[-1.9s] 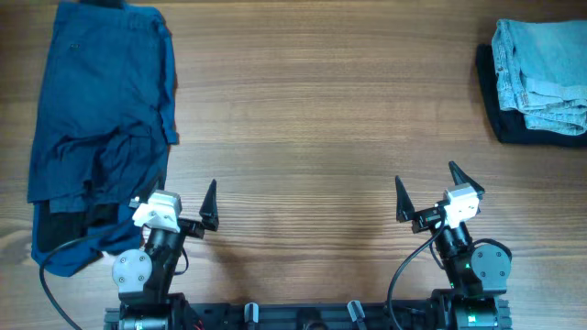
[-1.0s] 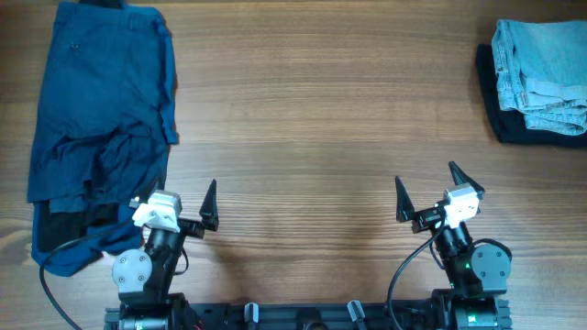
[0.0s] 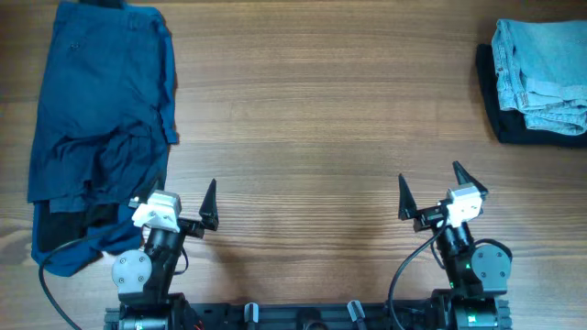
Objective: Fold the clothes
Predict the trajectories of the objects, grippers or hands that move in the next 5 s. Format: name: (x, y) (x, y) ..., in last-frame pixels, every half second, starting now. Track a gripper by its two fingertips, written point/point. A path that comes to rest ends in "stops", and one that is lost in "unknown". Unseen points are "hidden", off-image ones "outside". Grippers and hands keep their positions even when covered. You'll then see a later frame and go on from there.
dark blue shorts: (101, 108) (101, 108) (101, 108) (101, 108) (101, 108) (101, 108) (101, 108) (108, 106) (159, 91) (244, 96) (264, 105)
robot's left gripper: (162, 170)/(211, 180) (173, 166)/(220, 181) (168, 118)/(213, 117) (150, 68)/(194, 56) (105, 35)/(143, 16) (115, 56)/(137, 44) (121, 73)/(144, 60) (125, 77)/(125, 77) (128, 3)/(128, 3) (244, 12)/(244, 12) (282, 31)/(282, 31)
robot's right gripper: (402, 176)/(452, 163) (389, 182)/(435, 160) (370, 94)/(401, 75) (357, 66)/(382, 55) (359, 86)/(401, 79) (359, 89)/(402, 83) (356, 93)/(397, 90) (356, 93)/(397, 90) (355, 85)/(396, 84) (388, 78)/(427, 86) (374, 72)/(403, 73)

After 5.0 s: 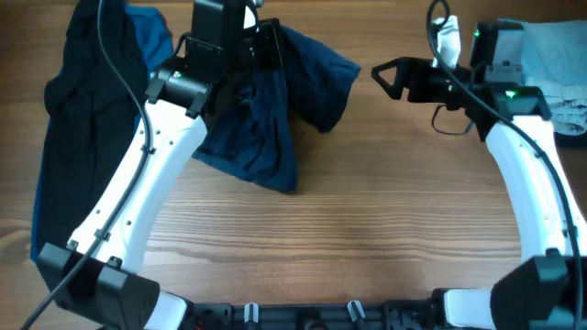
dark blue shorts: (264, 105) (270, 99) (270, 99) (272, 100) (293, 111) (327, 124) (341, 127) (385, 129) (390, 124) (374, 114) (374, 114)
robot's left gripper: (282, 31)/(282, 31) (278, 25)/(278, 25) (278, 25)/(278, 25) (278, 25)/(278, 25) (279, 29)/(279, 29) (261, 45)/(291, 43) (271, 58)/(288, 57) (273, 53)/(288, 53) (247, 49)/(261, 47) (330, 115)/(350, 119) (351, 156)/(372, 154)
robot's right gripper: (374, 72)/(403, 73) (350, 83)/(361, 90) (346, 87)/(354, 84) (308, 77)/(317, 69) (350, 54)/(351, 54) (386, 39)/(386, 39) (411, 49)/(411, 49) (461, 45)/(461, 45) (409, 33)/(410, 33) (400, 27)/(401, 27) (401, 27)/(401, 27)

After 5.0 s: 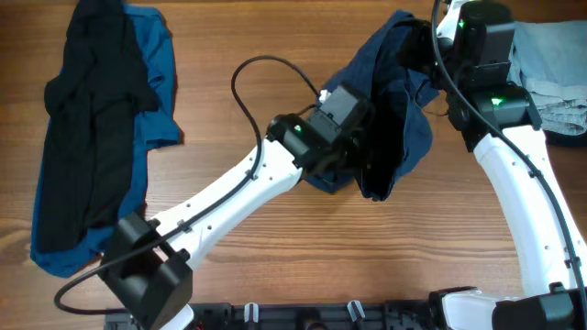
dark blue shorts: (374, 114) (378, 108) (350, 89) (325, 108) (331, 131) (328, 126) (318, 122) stops
robot's left gripper: (351, 156)/(372, 154) (356, 185)/(369, 183) (296, 111)/(296, 111) (214, 41)/(214, 41) (215, 65)/(215, 65) (238, 48)/(239, 48) (194, 38)/(236, 18) (227, 69)/(253, 60) (242, 52)/(268, 47) (252, 49)/(269, 46) (250, 41)/(250, 41)
robot's right gripper: (401, 27)/(401, 27) (401, 27)/(402, 27) (438, 29)/(439, 29) (451, 56)/(452, 56) (483, 78)/(484, 78) (438, 37)/(438, 37) (402, 11)/(442, 24) (400, 52)/(441, 67) (397, 60)/(437, 75) stops

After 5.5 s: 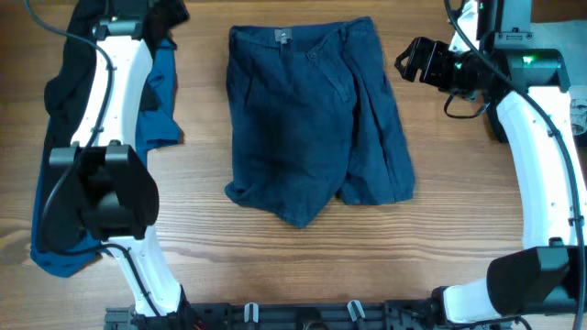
dark blue shorts: (315, 121) (315, 121) (314, 121) (309, 118) (291, 123) (280, 129) (280, 129) (280, 129) (282, 128) (288, 126) (294, 124)
robot's left gripper: (166, 8)/(180, 2) (200, 131)/(223, 127) (241, 181)/(271, 176) (244, 181)/(244, 181) (179, 170)/(179, 170) (141, 168)/(174, 137) (220, 145)/(262, 136) (224, 152)/(266, 144) stops
robot's right gripper: (397, 62)/(437, 76) (396, 64)/(437, 78) (395, 66)/(437, 78) (395, 67)/(436, 78) (394, 71)/(436, 82) (393, 64)/(434, 74) (343, 40)/(375, 38) (341, 49)/(367, 50) (349, 49)/(368, 51) (365, 58)/(366, 58) (395, 1)/(412, 4)

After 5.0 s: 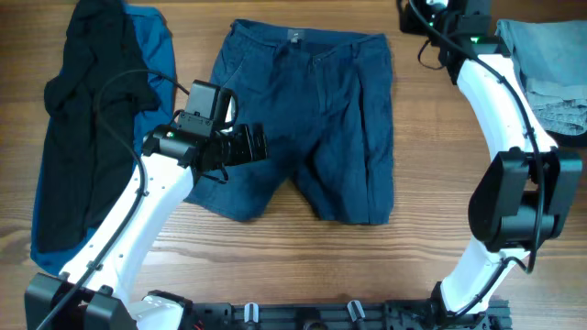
dark blue shorts: (294, 124) (294, 124) (294, 124) (294, 124) (296, 124) (314, 133) (328, 140) (328, 140) (324, 147) (318, 156) (316, 160)
robot's left gripper: (223, 152)/(266, 143) (214, 140)/(255, 128) (199, 137)/(238, 121) (199, 137)/(238, 121) (199, 138)/(238, 122) (199, 137)/(238, 121) (200, 124)/(238, 110) (176, 105)/(206, 91) (150, 108)/(185, 88) (147, 104)/(183, 82) (187, 92)/(220, 81)
robot's right gripper: (395, 1)/(412, 4) (399, 93)/(437, 110) (382, 180)/(405, 191) (380, 186)/(395, 195) (391, 193)/(391, 193) (448, 175)/(448, 175) (410, 126)/(446, 140) (352, 146)/(353, 146) (336, 104)/(337, 104) (297, 125)/(297, 125) (321, 81)/(346, 69)

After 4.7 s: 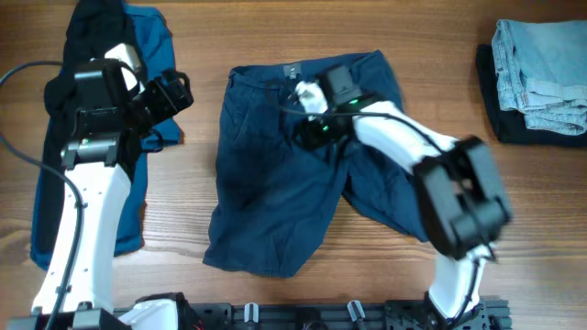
dark blue shorts: (316, 160) (316, 160) (308, 157) (281, 148) (261, 144) (246, 141) (249, 141) (251, 139) (272, 128) (319, 115) (319, 115)
robot's left gripper: (148, 98)/(186, 79) (214, 97)/(247, 90) (247, 79)/(250, 78) (163, 73)/(163, 73) (155, 84)/(155, 83) (145, 82)/(171, 54) (96, 62)/(133, 35) (112, 86)/(148, 58) (113, 87)/(148, 59) (140, 88)/(177, 64) (192, 96)/(227, 88)
robot's right gripper: (293, 140)/(303, 135) (325, 95)/(349, 84) (327, 105)/(348, 96) (333, 125)/(351, 122) (294, 166)/(316, 165) (310, 164)/(311, 164) (323, 153)/(323, 153) (335, 139)/(335, 139) (365, 94)/(372, 94) (362, 48)/(394, 55) (338, 88)/(372, 96)

